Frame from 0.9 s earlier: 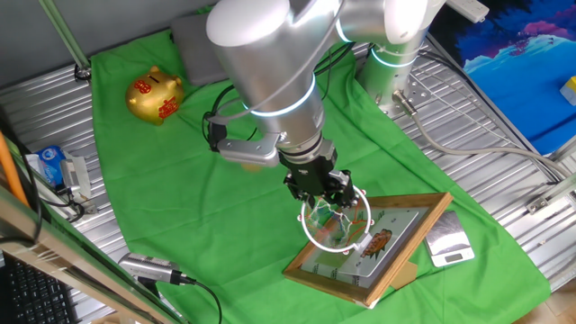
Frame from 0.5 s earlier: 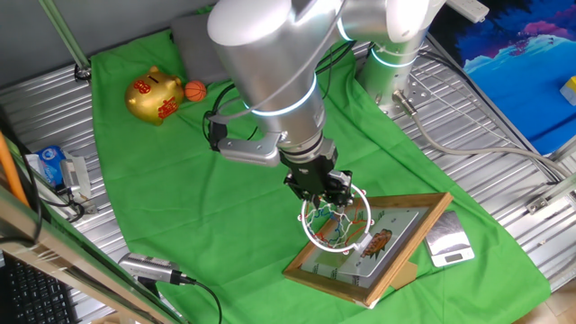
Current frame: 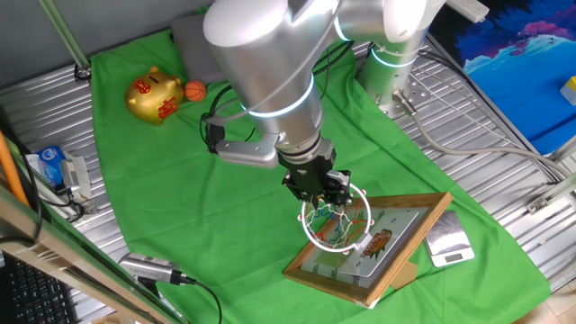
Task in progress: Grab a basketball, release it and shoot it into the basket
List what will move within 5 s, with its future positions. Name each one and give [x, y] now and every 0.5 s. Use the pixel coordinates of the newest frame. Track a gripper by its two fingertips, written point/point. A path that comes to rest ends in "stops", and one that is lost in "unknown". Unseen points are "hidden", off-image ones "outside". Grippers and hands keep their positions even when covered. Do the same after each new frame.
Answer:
gripper: [338, 208]/[319, 205] [338, 206]/[319, 205] [337, 202]/[317, 201] [317, 196]/[298, 196] [296, 189]/[282, 190] [286, 186]/[278, 186] [283, 185]/[274, 186] [283, 188]/[283, 188] stops

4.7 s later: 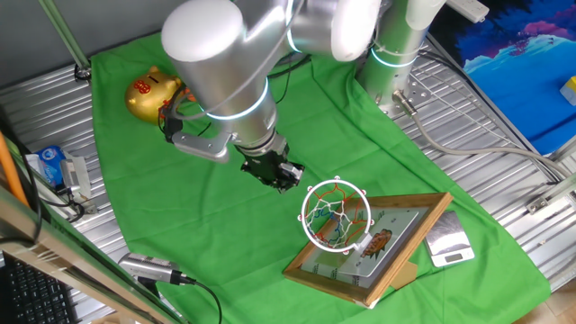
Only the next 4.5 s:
gripper: [283, 189]/[283, 189] [281, 185]/[281, 185] [265, 169]/[265, 169] [234, 154]/[234, 154] [227, 149]/[227, 149] [228, 150]/[228, 150] [229, 149]/[229, 149] [225, 151]/[225, 151] [211, 152]/[211, 152] [207, 153]/[207, 153]

